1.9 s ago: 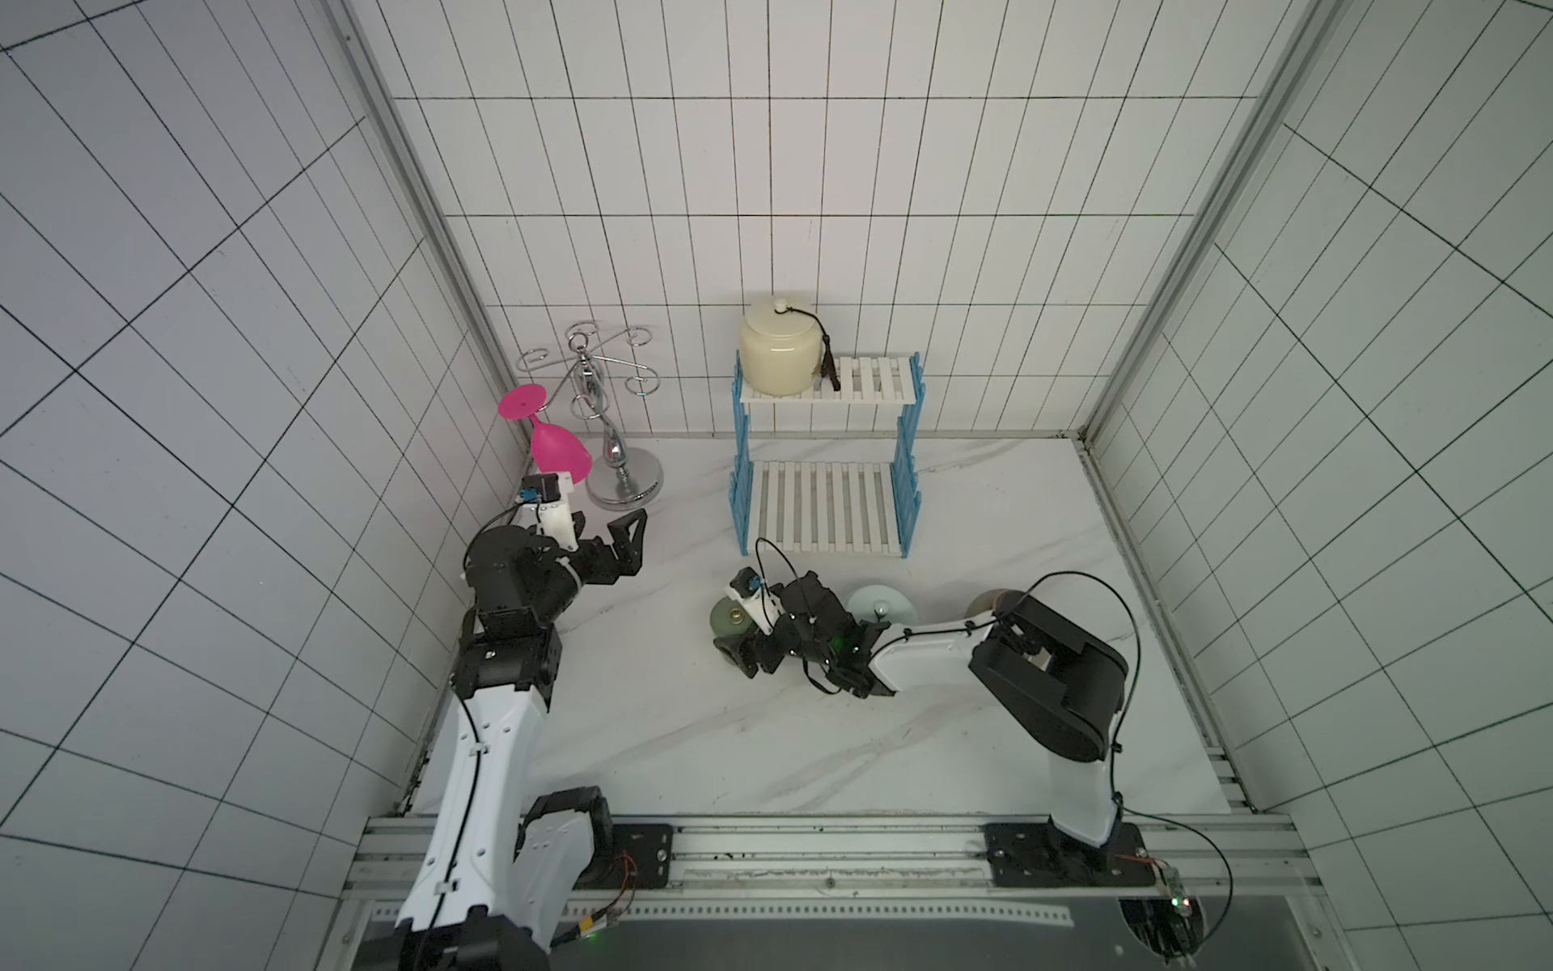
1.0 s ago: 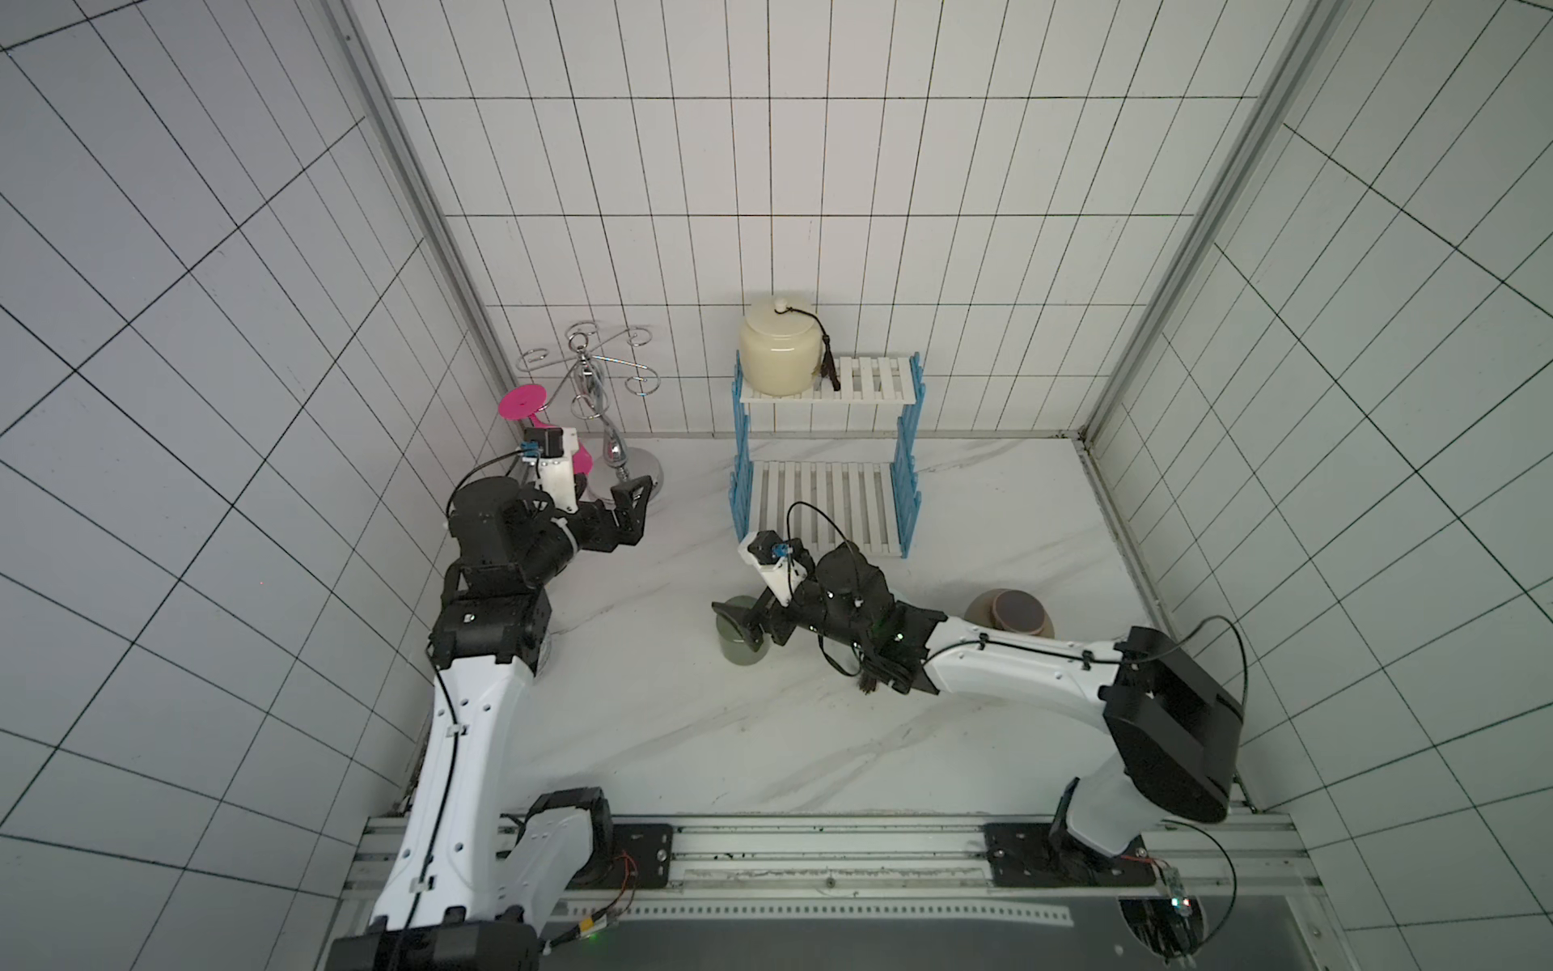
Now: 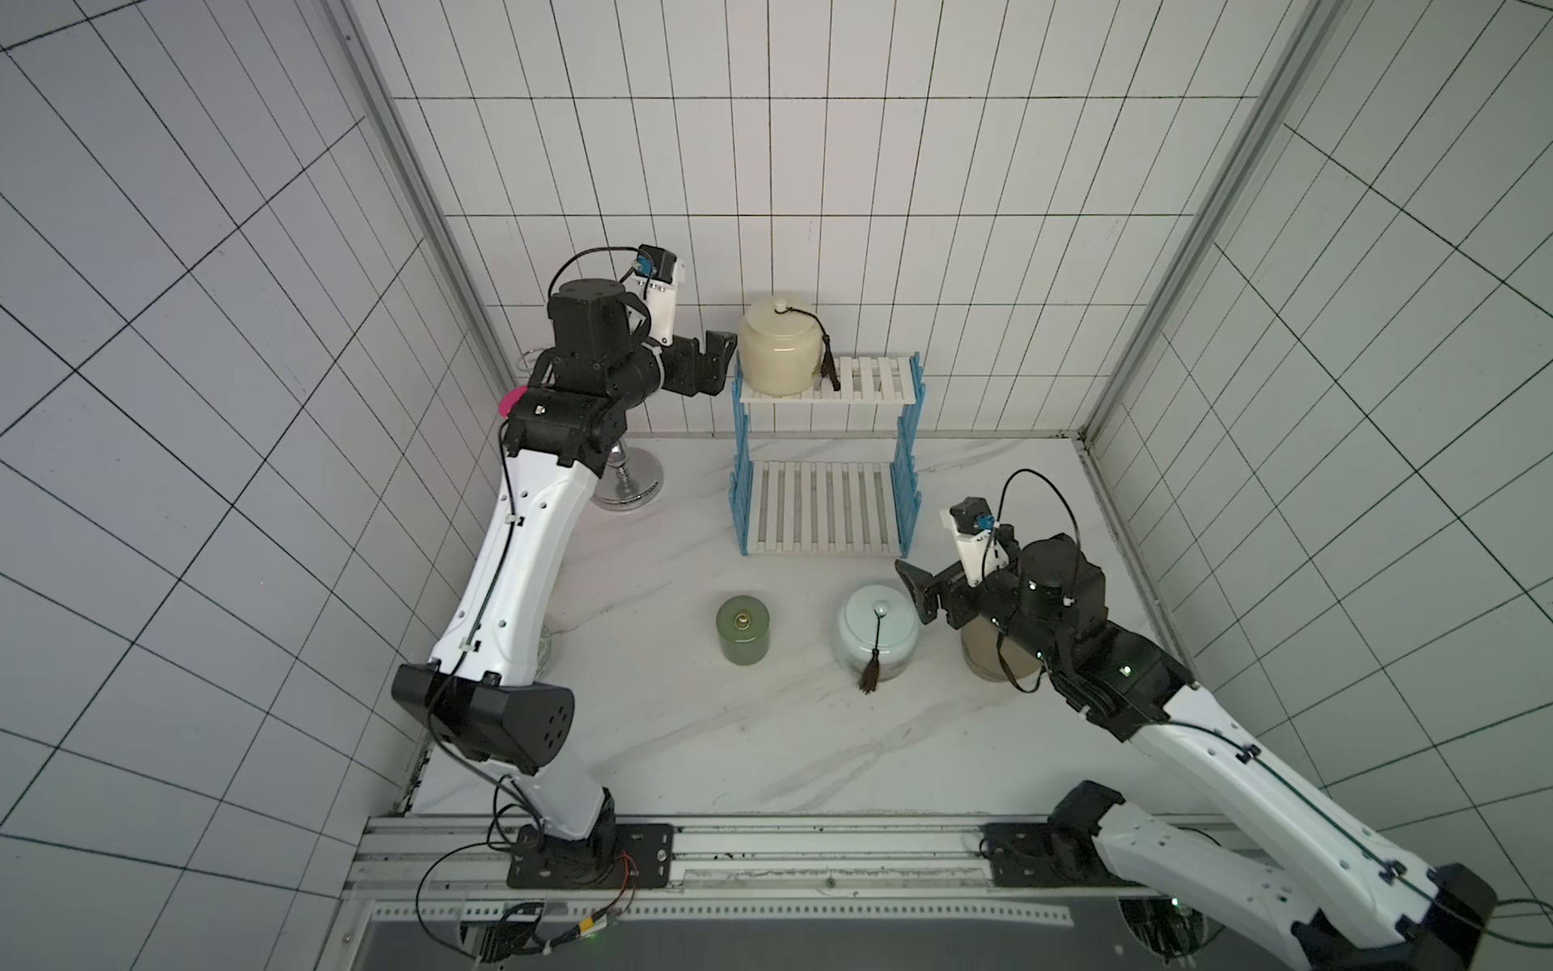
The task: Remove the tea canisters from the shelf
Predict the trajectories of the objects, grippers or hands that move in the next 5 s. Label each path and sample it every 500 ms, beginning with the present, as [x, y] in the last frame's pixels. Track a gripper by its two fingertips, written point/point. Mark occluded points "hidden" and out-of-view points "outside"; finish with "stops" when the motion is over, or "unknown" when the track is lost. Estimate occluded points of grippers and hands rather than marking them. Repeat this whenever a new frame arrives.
robot's left gripper: [670, 324]/[735, 340] [727, 288]/[786, 304] [758, 286]/[807, 301] [771, 286]/[801, 296] [779, 292]/[792, 297] [780, 294]/[789, 298] [783, 296]/[793, 300] [783, 299]/[792, 303] stops
robot's right gripper: [897, 564]/[954, 528] [921, 591]/[980, 555] stops

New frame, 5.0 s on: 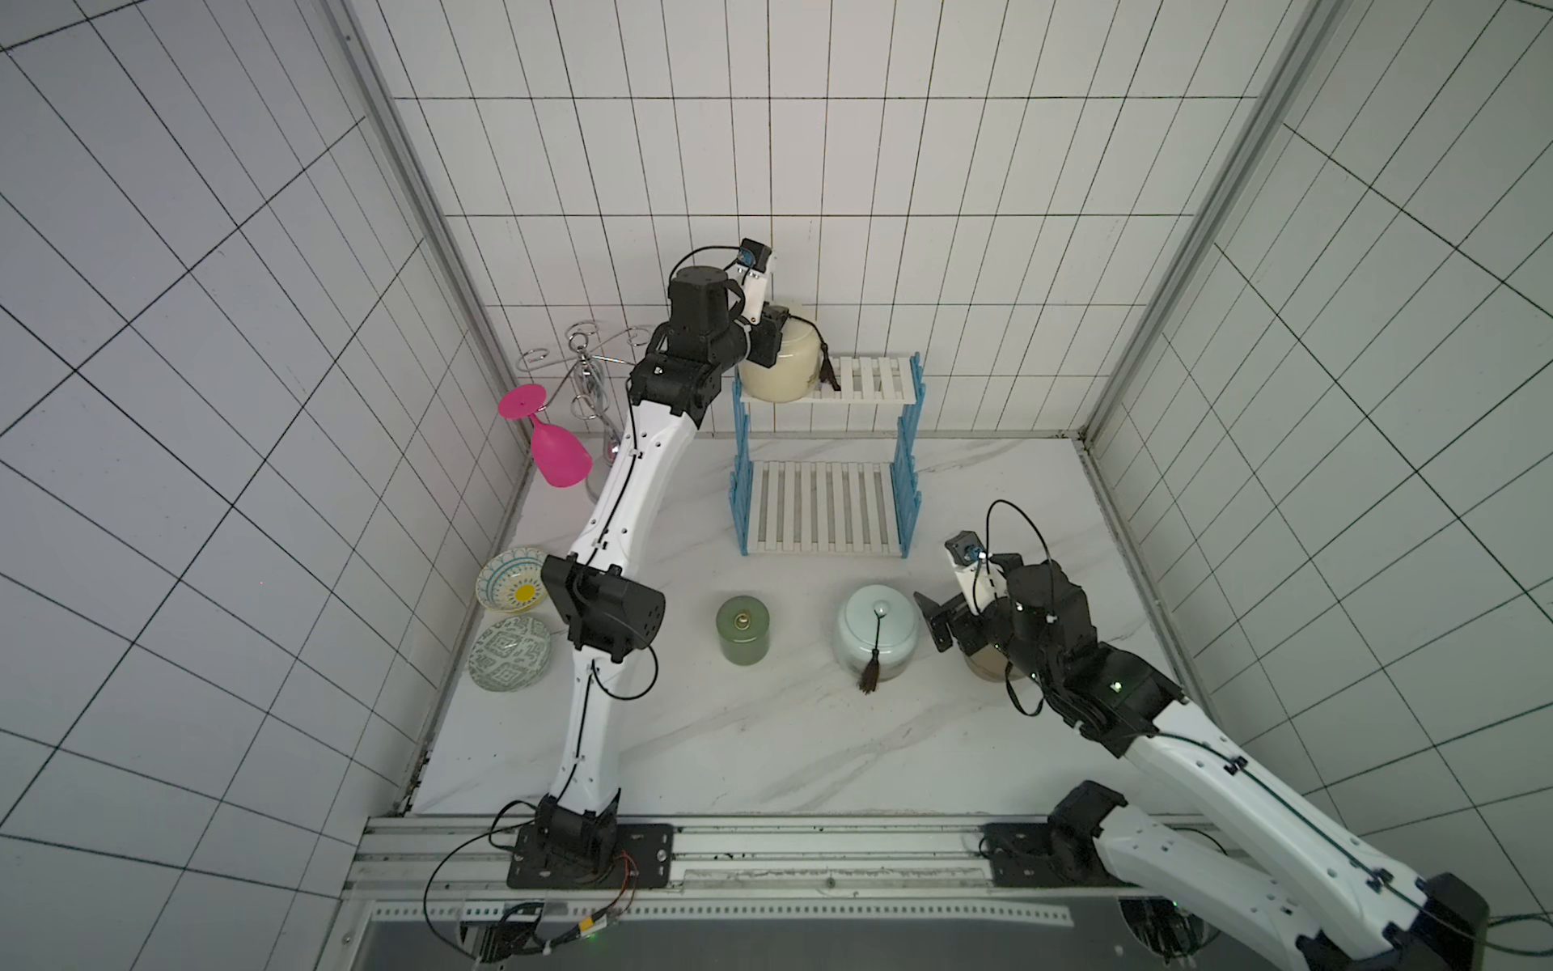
cream canister with tassel: [779, 354] [779, 354] [779, 354] [775, 356] [744, 357] [700, 415] [650, 503] [628, 582] [631, 611] stops
robot's left gripper: [774, 306]/[791, 313] [783, 302]/[793, 306] [783, 301]/[794, 305] [781, 303]/[791, 307] [746, 281]/[757, 285] [687, 346]/[699, 349] [627, 444]/[639, 447] [623, 546]/[634, 549] [624, 569]/[634, 572] [623, 579]/[634, 583] [621, 583]/[633, 587]

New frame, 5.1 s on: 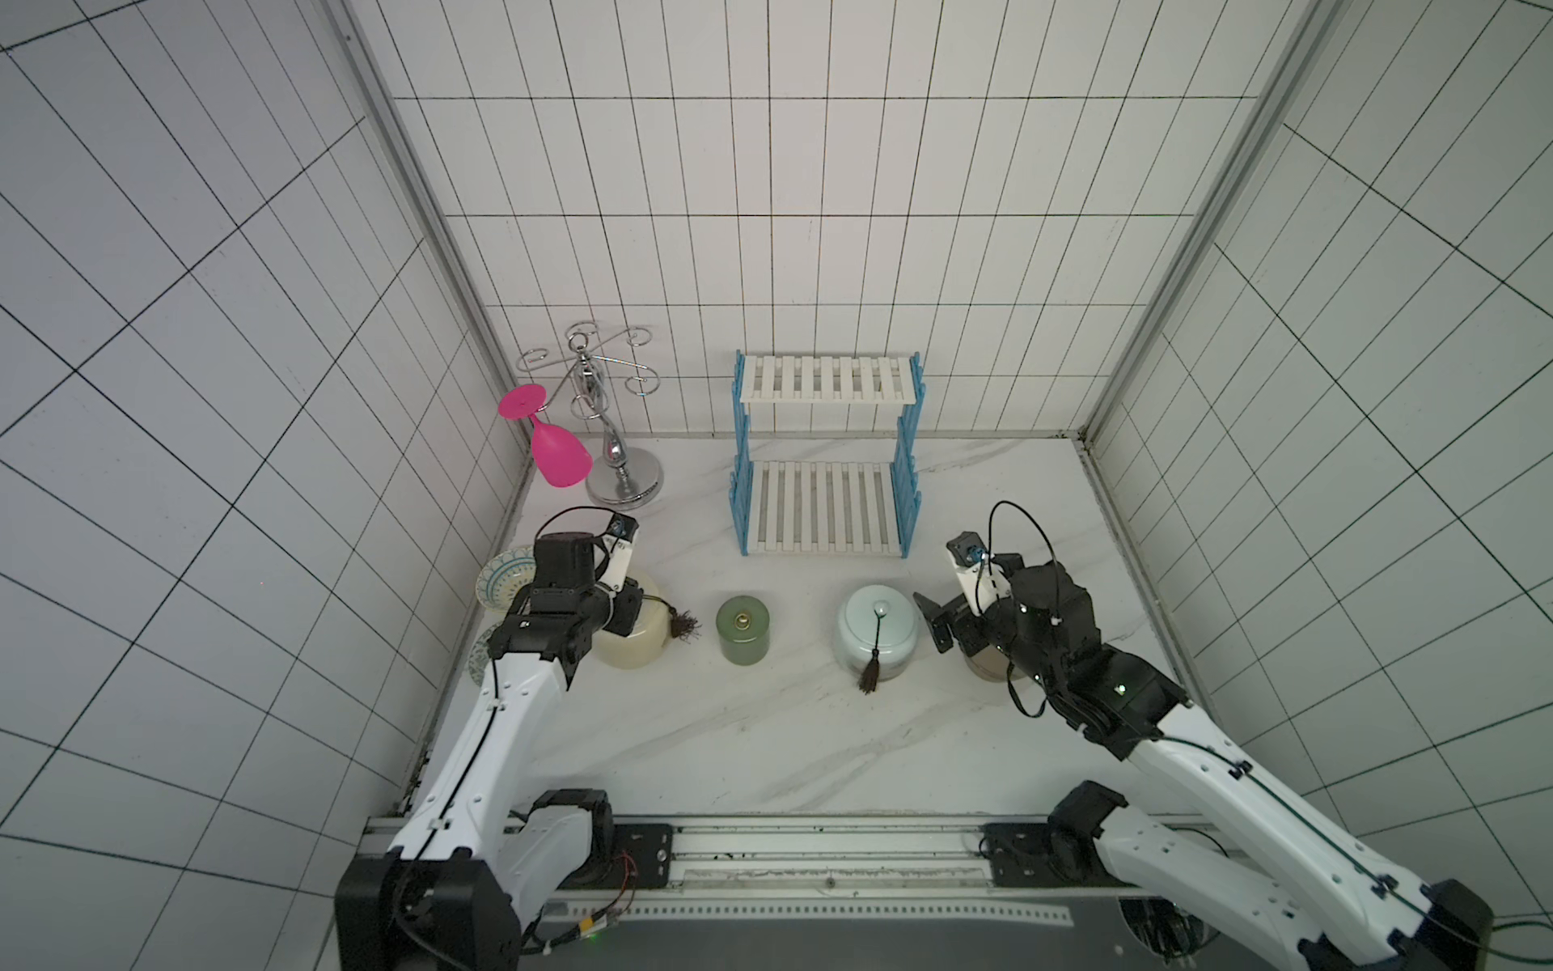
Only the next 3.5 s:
robot's left gripper: [618, 581]/[633, 586] [590, 539]/[639, 553] [569, 498]/[637, 503] [576, 518]/[637, 509] [590, 538]/[647, 532] stops
robot's right gripper: [916, 596]/[974, 559] [917, 595]/[975, 558] [965, 555]/[1034, 536] [1030, 527]/[1102, 535] [1048, 536]/[1118, 553] [1058, 537]/[1125, 558] [1052, 551]/[1117, 572] [1054, 550]/[1119, 572]

